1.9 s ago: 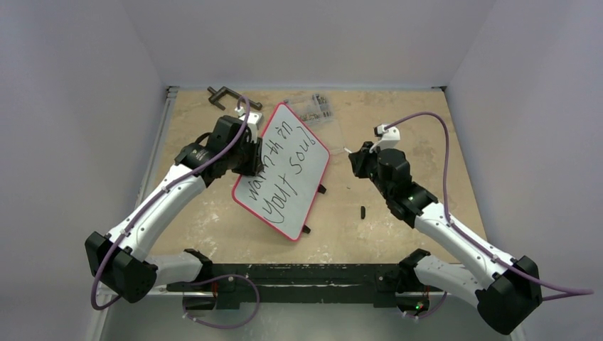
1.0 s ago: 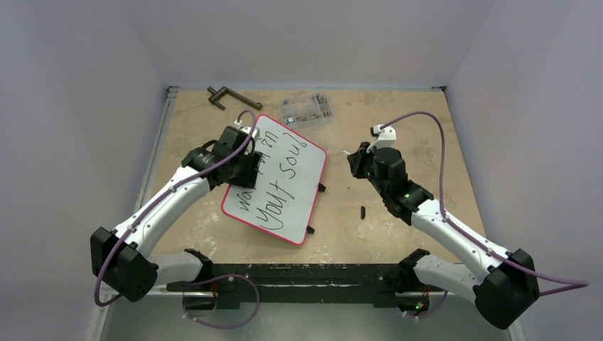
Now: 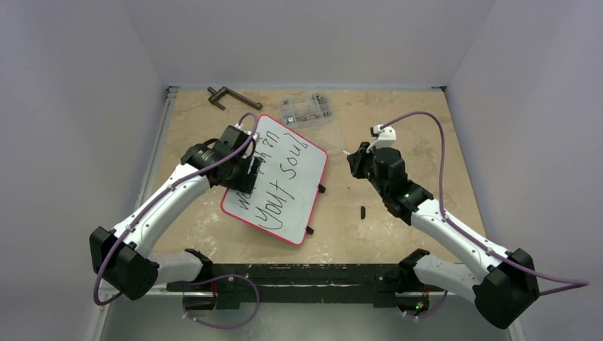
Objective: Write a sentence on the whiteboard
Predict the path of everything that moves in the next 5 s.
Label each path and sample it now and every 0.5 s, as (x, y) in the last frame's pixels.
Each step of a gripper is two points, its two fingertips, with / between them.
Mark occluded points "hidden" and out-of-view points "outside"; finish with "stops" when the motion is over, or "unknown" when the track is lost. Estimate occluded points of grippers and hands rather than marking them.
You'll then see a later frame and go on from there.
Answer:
white marker pen: (354, 156) (355, 156) (369, 148) (391, 136) (403, 135) (406, 137) (408, 137) (410, 138) (402, 137) (368, 144) (332, 150)
black marker cap: (363, 213) (363, 213) (363, 213) (363, 213) (363, 213) (363, 213) (363, 213) (361, 214) (339, 178) (293, 157) (269, 153)
robot's left gripper: (228, 182)/(249, 188) (225, 169)/(249, 176) (258, 171)/(279, 181) (325, 190)/(340, 197) (350, 200)/(362, 203) (354, 205)/(364, 207) (358, 207)/(366, 207) (364, 208)/(365, 208) (337, 173)/(339, 172) (285, 149)/(286, 148) (259, 147)/(259, 146)
robot's right gripper: (350, 156)/(352, 156) (350, 156)/(352, 156) (362, 136)/(364, 136) (390, 131)/(392, 131) (402, 134)/(405, 134) (405, 135)/(408, 136) (407, 136)/(409, 137) (410, 136)/(412, 137) (401, 137)/(403, 137) (368, 146)/(370, 146) (334, 152)/(335, 150)

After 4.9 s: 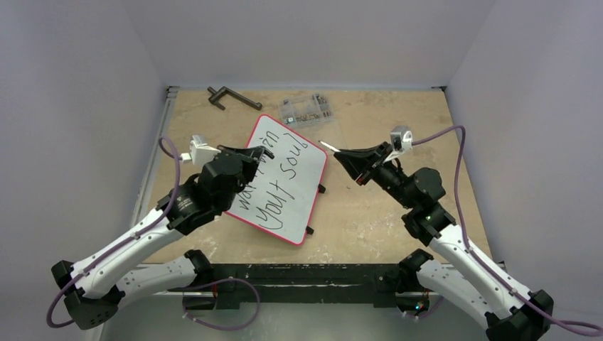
white marker pen: (334, 150) (318, 154) (305, 155) (304, 150) (303, 144) (297, 145) (295, 148) (293, 149) (291, 148) (290, 146) (291, 141)
black marker cap: (269, 154) (269, 147) (271, 143) (272, 142) (273, 141) (272, 140) (273, 140) (274, 141) (273, 141) (274, 141) (276, 135)
robot's left gripper: (261, 149)/(261, 147) (259, 144)/(259, 143) (262, 140)/(262, 139) (265, 140)/(264, 139) (264, 139)/(264, 138) (264, 138)/(264, 136) (265, 138)/(265, 137) (266, 139)/(266, 138) (266, 139)/(266, 138) (267, 140)/(267, 139) (269, 134)/(269, 133)
robot's right gripper: (337, 151)/(338, 150) (320, 156)/(321, 154) (308, 157)/(309, 155) (304, 156)/(305, 154) (307, 147)/(308, 145) (299, 147)/(300, 145) (298, 149)/(299, 148) (297, 151)/(298, 149) (293, 149)/(294, 147) (290, 147)/(292, 146) (289, 142)/(290, 141)

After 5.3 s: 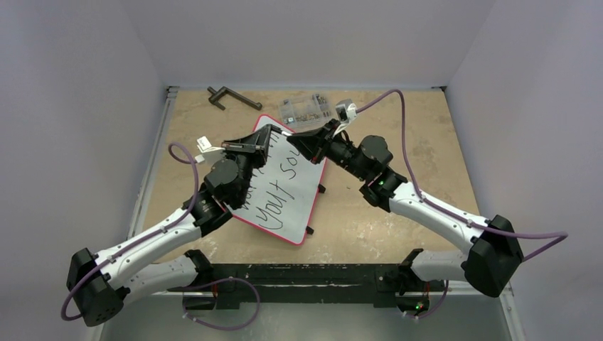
white marker pen: (291, 136) (288, 125) (284, 123) (312, 132) (340, 141) (352, 151) (361, 162) (366, 172) (367, 179) stops
black marker cap: (276, 129) (274, 117) (267, 115) (299, 123) (332, 131) (346, 143) hidden hidden hidden (367, 166) (367, 166)
robot's left gripper: (270, 128)/(270, 127) (270, 117)/(270, 116) (268, 117)/(268, 114) (276, 139)/(278, 125) (228, 154)/(250, 142) (177, 156)/(214, 154) (186, 160)/(221, 161) (187, 162)/(221, 161) stops
robot's right gripper: (288, 137)/(289, 136) (285, 126)/(287, 125) (282, 123)/(283, 122) (302, 128)/(304, 128) (338, 139)/(340, 138) (350, 152)/(352, 152) (363, 157)/(365, 157) (367, 164)/(369, 164) (362, 164)/(377, 168) (354, 154)/(381, 160) (337, 155)/(360, 150)

